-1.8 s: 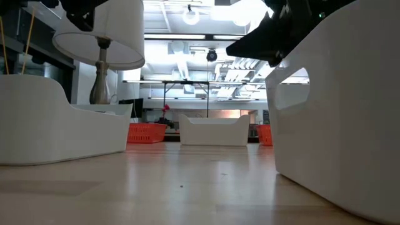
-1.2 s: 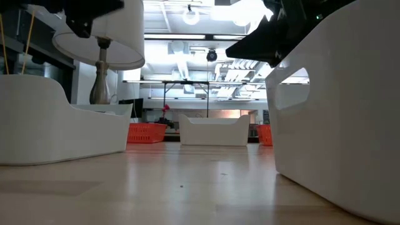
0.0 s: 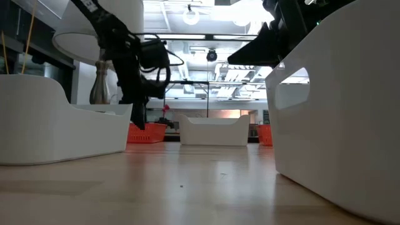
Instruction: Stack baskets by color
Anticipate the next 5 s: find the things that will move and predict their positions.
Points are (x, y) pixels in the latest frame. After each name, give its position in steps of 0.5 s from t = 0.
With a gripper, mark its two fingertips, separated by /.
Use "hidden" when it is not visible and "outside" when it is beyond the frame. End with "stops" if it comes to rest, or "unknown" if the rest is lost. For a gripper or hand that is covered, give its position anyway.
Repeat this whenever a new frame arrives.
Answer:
red plastic basket: (144, 133) (143, 131) (138, 84) (92, 86) (46, 89) (7, 92) (2, 98) (1, 101) hidden hidden hidden
white plastic bin: (55, 124) (55, 124) (55, 124) (55, 124) (55, 124) (57, 124) (63, 124) (67, 124) stops
robot's left gripper: (144, 121)/(142, 127) (144, 127)/(143, 130) (137, 85)/(137, 85) (78, 24)/(78, 24) outside outside outside outside outside outside (17, 7)/outside

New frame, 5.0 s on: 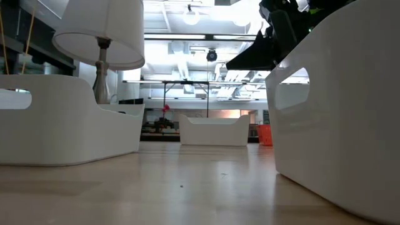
red plastic basket: (276, 135) (276, 135) (276, 135) (276, 135) (276, 135) (276, 135) (276, 135) (276, 115) (194, 92) (112, 69) (44, 51)
robot's left gripper: (17, 7)/outside (138, 20)/(135, 18) (144, 19)/(142, 16) (132, 1)/outside (127, 1)/outside outside outside outside outside outside outside
robot's right gripper: (227, 67)/(227, 67) (226, 66)/(226, 66) (226, 65)/(226, 65) (246, 80)/(249, 79) (277, 118)/(284, 112) (277, 125)/(282, 119) (285, 138)/(287, 130) (284, 117)/(284, 117) (223, 67)/(223, 67) (127, 61)/(127, 61) (59, 51)/(59, 51)

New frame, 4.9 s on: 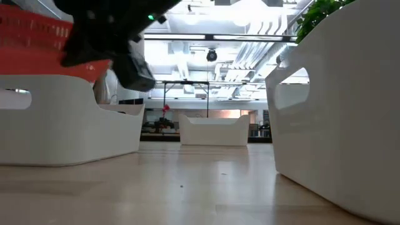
red plastic basket: (47, 51) (33, 51) (19, 50) (14, 63) (9, 77) (6, 89) (5, 92) stops
robot's left gripper: outside outside outside outside outside outside outside outside outside (66, 50)/(66, 50) (18, 78)/(18, 78)
robot's right gripper: (68, 61)/(68, 61) (42, 50)/(42, 50) (21, 57)/(21, 57) (37, 81)/(37, 81) (34, 83)/(31, 75) (26, 70)/(21, 41) (58, 75)/(55, 62) (157, 90)/(157, 90) (226, 81)/(226, 81) (224, 50)/(224, 50) (226, 59)/(226, 59)

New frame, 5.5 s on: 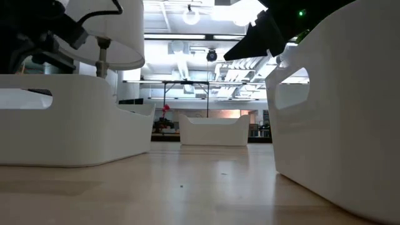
robot's left gripper: outside outside (19, 73)/(19, 73) (123, 27)/(123, 27) (131, 11)/(131, 11) (131, 10)/(131, 10) (135, 13)/(133, 10) (135, 4)/outside (43, 62)/(33, 37) (49, 95)/(54, 82) (48, 119)/(52, 115)
robot's right gripper: (225, 58)/(225, 58) (225, 58)/(225, 58) (225, 58)/(225, 58) (234, 37)/(234, 37) (236, 35)/(236, 35) (235, 34)/(235, 34) (236, 35)/(236, 35) (236, 36)/(236, 36) (242, 48)/(242, 48) stops

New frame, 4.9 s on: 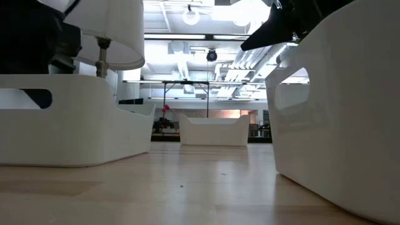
white plastic bin: (74, 123) (72, 108) (147, 11) (169, 40) (190, 68) (212, 97) (212, 101) (210, 105) (209, 108) (209, 112) (209, 112)
robot's left gripper: (47, 118)/(52, 112) (64, 113)/(64, 113) (147, 20)/(147, 20) (196, 45)/(196, 45) (216, 67)/(216, 67) (213, 74)/(213, 74) (213, 82)/(213, 82) (215, 85)/(215, 85) (214, 86)/(214, 87) (216, 80)/(214, 84) (211, 66)/(209, 65)
robot's right gripper: (241, 48)/(241, 48) (241, 47)/(241, 47) (244, 29)/(244, 29) outside (280, 7)/(280, 7) (280, 10)/(280, 10) (281, 11)/(281, 11) (281, 12)/(281, 12) (281, 12)/(281, 12) (281, 12)/(281, 12) (276, 22)/(276, 22)

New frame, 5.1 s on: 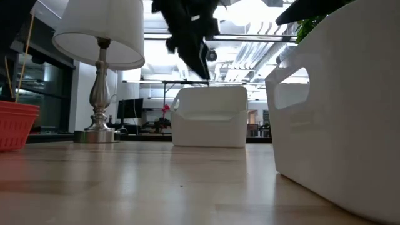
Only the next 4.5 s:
white plastic bin: (209, 112) (209, 112) (210, 112) (211, 112) (211, 112) (212, 112) (212, 112) (211, 113) (208, 117) (206, 120)
robot's left gripper: (207, 78)/(204, 78) (205, 105)/(202, 108) (202, 115)/(201, 120) (200, 122)/(199, 128) (203, 123)/(203, 124) (205, 107)/(205, 107) (205, 107)/(205, 107) (205, 111)/(205, 111) (197, 116)/(197, 116) (198, 114)/(198, 115)

